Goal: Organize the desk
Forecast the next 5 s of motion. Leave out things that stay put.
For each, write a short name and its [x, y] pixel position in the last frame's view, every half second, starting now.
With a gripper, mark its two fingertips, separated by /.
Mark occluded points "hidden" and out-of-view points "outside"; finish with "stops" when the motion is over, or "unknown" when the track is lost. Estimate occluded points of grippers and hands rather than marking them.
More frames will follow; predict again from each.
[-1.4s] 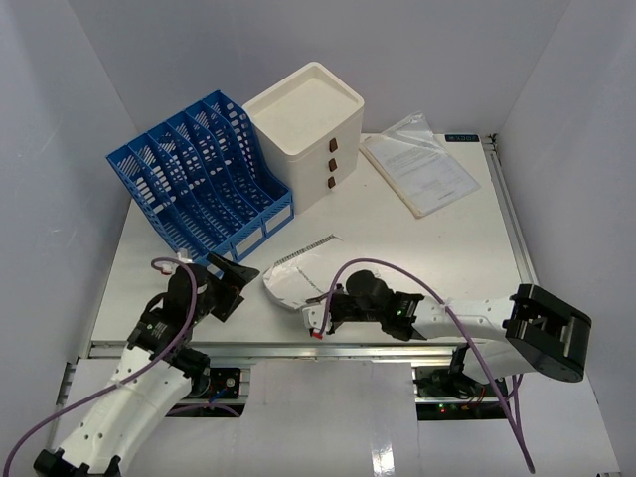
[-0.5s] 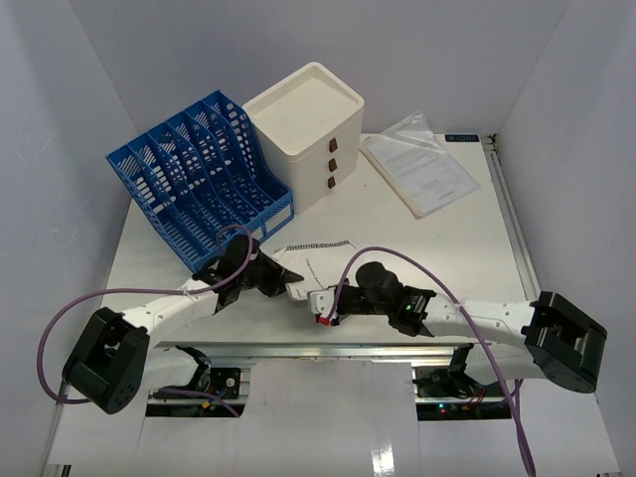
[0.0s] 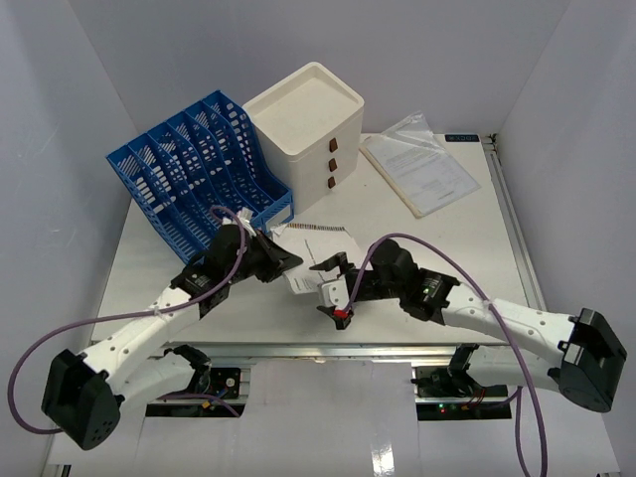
white spiral-bound booklet: [320, 258] [291, 219] [262, 179] [245, 157] [248, 165] [259, 173] [253, 169] [247, 175] [257, 173] [254, 193] [252, 197]
robot's left gripper: [300, 259]/[300, 259] [243, 176]/[244, 176] [231, 156]/[232, 156] [231, 162]/[231, 162] [230, 162]/[231, 161] [252, 163]/[253, 162] [245, 158]/[245, 158] [230, 174]/[231, 173] [248, 166]/[249, 165] [231, 194]/[232, 194] [227, 205]/[228, 204]
robot's right gripper: [316, 306]/[309, 269] [338, 278]/[338, 241] [343, 273]/[346, 237] [343, 274]/[346, 239] stops

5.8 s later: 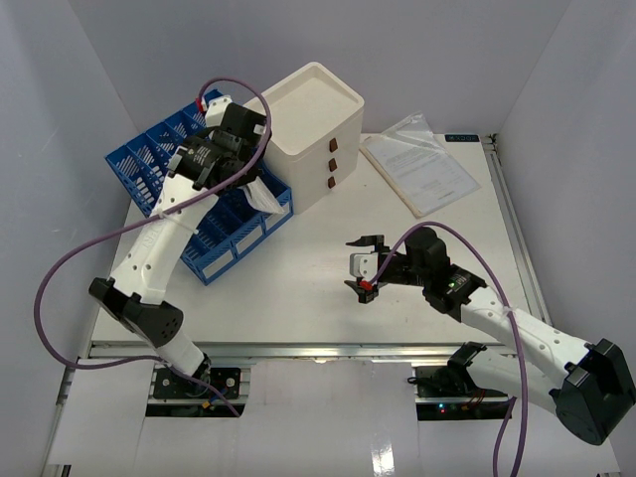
white spiral-bound booklet: [252, 184] [251, 172] [250, 164] [246, 173] [251, 187] [263, 192] [259, 186] [251, 170] [256, 150] [270, 132] [269, 138]
robot's left gripper: [240, 172]/[240, 172] [232, 163]/[233, 163] [223, 152]/[224, 151] [221, 166]/[222, 166] [230, 189]/[231, 189] [243, 193]/[244, 192] [239, 190]/[252, 179] [190, 143]/[222, 121] [145, 188]/[175, 169] [159, 202]/[191, 184] [161, 207]/[192, 190]
robot's right gripper: [344, 280]/[345, 245] [344, 279]/[346, 244] [344, 279]/[346, 244] [344, 280]/[345, 245] [295, 268]/[298, 229] [247, 234]/[265, 204] [264, 204]/[265, 203] [275, 166]/[275, 166] [256, 145]/[256, 144] [280, 119]/[280, 119] [273, 134]/[273, 134]

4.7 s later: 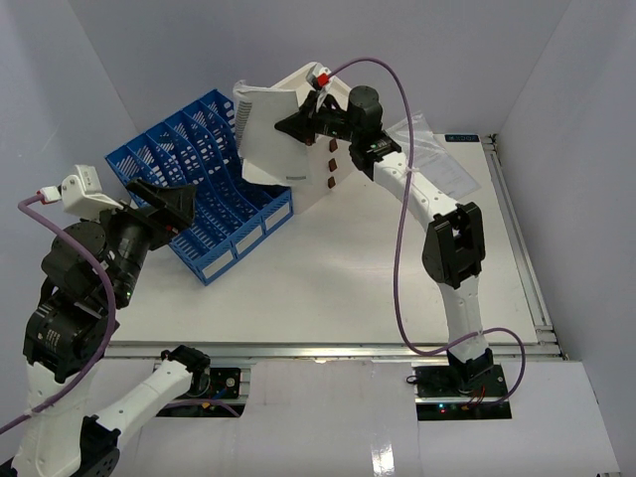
white spiral-bound booklet: [270, 135] [268, 141] [260, 140] [254, 142] [235, 144] [230, 148] [235, 158] [239, 168] stops
documents in clear plastic sleeve: [419, 166] [419, 166] [419, 166] [419, 166] [419, 166] [419, 166] [419, 166] [419, 166] [419, 166] [419, 166] [421, 188]
robot's left gripper: [160, 202]/[192, 184] [160, 212]/[191, 195] [161, 215]/[192, 198] [169, 219]/[200, 202] [173, 227]/[203, 210] [181, 234]/[209, 216] [191, 239]/[220, 225] [246, 242]/[272, 242] [274, 259]/[293, 258] [276, 271]/[293, 268] [305, 277]/[326, 267]
robot's right gripper: [276, 124]/[277, 123] [275, 133]/[275, 132] [270, 129]/[270, 129] [264, 131]/[264, 131] [231, 142]/[231, 142] [231, 145]/[231, 145] [225, 181]/[237, 156] [345, 160]/[367, 136] [389, 210]/[412, 192] [410, 201]/[417, 195] [418, 224]/[419, 224]

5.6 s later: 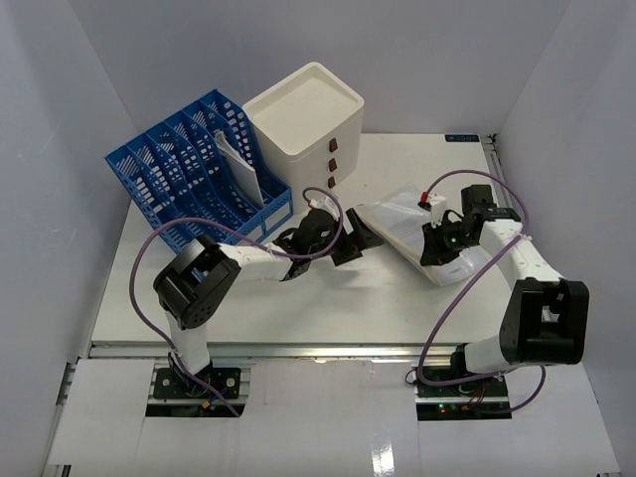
documents in clear plastic sleeve: [423, 236] [428, 244] [425, 259] [370, 224] [278, 174] [142, 117] [215, 89] [189, 106] [185, 137] [186, 156] [185, 164]
robot's left gripper: [361, 253]/[382, 241] [378, 256]/[398, 241] [391, 246]/[391, 246] [372, 232]/[372, 232] [264, 173]/[264, 173] [194, 120]/[194, 120] [223, 114]/[223, 114] [201, 136]/[201, 136] [202, 162]/[202, 162] [201, 173]/[201, 173] [193, 189]/[193, 189]
robot's right gripper: [421, 262]/[421, 262] [419, 266]/[419, 266] [419, 275]/[424, 267] [420, 272]/[436, 249] [407, 262]/[425, 234] [400, 266]/[416, 239] stops

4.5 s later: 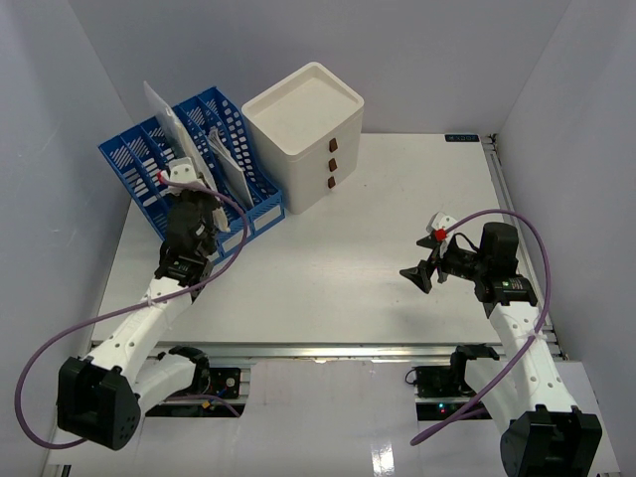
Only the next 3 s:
robot's left gripper: [201, 173]/[201, 173] [193, 189]/[193, 189] [195, 183]/[195, 183] [197, 175]/[197, 175] [201, 182]/[201, 182] [194, 199]/[228, 200] [215, 197]/[248, 208]

